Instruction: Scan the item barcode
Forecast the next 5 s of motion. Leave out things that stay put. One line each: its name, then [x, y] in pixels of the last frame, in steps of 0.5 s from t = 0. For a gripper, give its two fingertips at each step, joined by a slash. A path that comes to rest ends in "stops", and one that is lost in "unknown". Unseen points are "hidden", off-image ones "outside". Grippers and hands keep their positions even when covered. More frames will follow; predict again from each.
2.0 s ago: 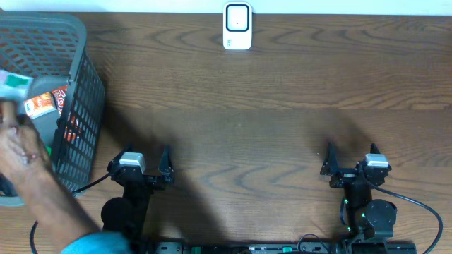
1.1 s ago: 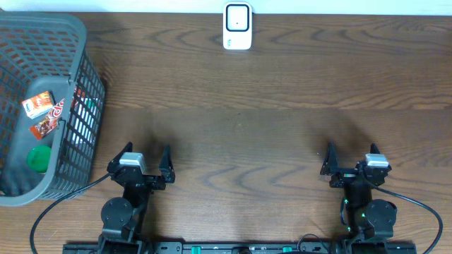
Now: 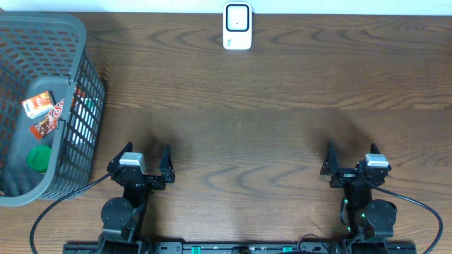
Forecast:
robot's left gripper: [131, 144]/[166, 146] [131, 144]/[166, 146] [126, 144]/[162, 144] [122, 85]/[165, 89] [23, 59]/[78, 45] outside [6, 155]/[28, 122] [22, 169]/[42, 137] [35, 173]/[53, 141] [45, 177]/[61, 146] [44, 176]/[60, 144]

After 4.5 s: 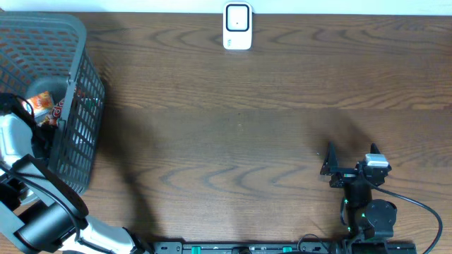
robot's left gripper: [45, 177]/[61, 146] [44, 176]/[60, 144] [50, 177]/[62, 151] [49, 176]/[62, 150] [48, 179]/[63, 149] [39, 190]/[51, 158] [39, 183]/[47, 162] [35, 178]/[42, 155] [20, 148]/[22, 121] [58, 110]/[62, 85] [155, 105]/[171, 86]

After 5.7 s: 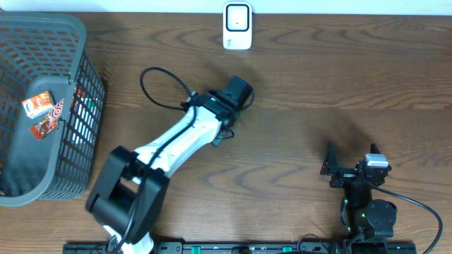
white and green packet: [83, 122] [83, 122] [83, 122] [83, 122] [83, 122] [83, 122] [83, 122] [83, 122] [83, 122] [83, 128] [81, 134]
robot's left gripper: [211, 132]/[224, 115] [221, 146]/[227, 126] [222, 149]/[231, 120] [199, 119]/[219, 89] [20, 108]/[39, 63] [15, 118]/[21, 78] [46, 130]/[48, 98] [51, 130]/[53, 103] [53, 120]/[56, 93] [64, 124]/[67, 101] [61, 118]/[62, 107]

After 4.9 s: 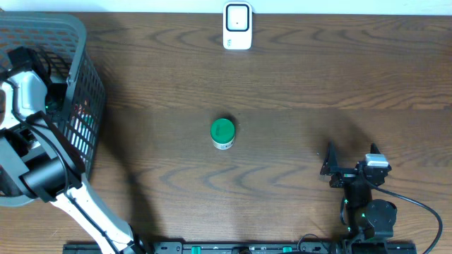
red candy bar: [61, 115] [62, 118] [63, 119] [63, 119] [63, 119] [56, 112] [35, 90] [114, 84] [204, 95] [270, 116] [284, 129]
white and green packet: [82, 132] [80, 139] [80, 141] [80, 141] [80, 141] [80, 141] [80, 141] hidden hidden [80, 141] [80, 141]
robot's left gripper: [65, 119]/[66, 107] [26, 100]/[27, 92] [29, 118]/[33, 81] [61, 132]/[68, 103] [66, 132]/[71, 112] [68, 127]/[70, 118] [17, 96]/[16, 85] [121, 74]/[123, 65] [228, 90]/[236, 85] [276, 119]/[283, 115] [287, 141]/[298, 135]

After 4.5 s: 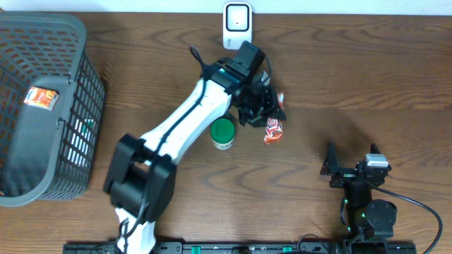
red candy bar: [275, 117] [285, 130] [294, 143] [302, 154] stops
robot's left gripper: [277, 122]/[284, 118] [287, 141]/[298, 135] [287, 129]/[301, 118] [273, 104]/[296, 87] [57, 69]/[84, 34] outside/[2, 67] [14, 105]/[26, 74] [35, 108]/[45, 80] [42, 111]/[50, 84] [43, 107]/[46, 95] [23, 101]/[27, 89]

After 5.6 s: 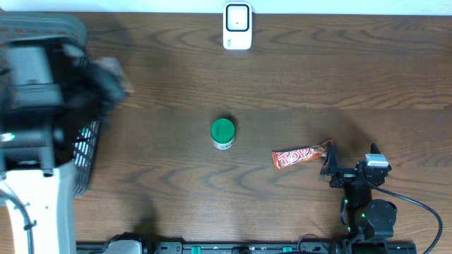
small orange box: [115, 76] hidden hidden hidden [269, 138] stops
robot's left gripper: [110, 89]/[123, 80] [218, 114]/[232, 116] [262, 131]/[271, 139] [262, 121]/[277, 139] [240, 74]/[270, 102] outside/[16, 44] outside [5, 128]/[38, 102] [35, 128]/[71, 122] [50, 141]/[84, 137] [53, 142]/[86, 138]

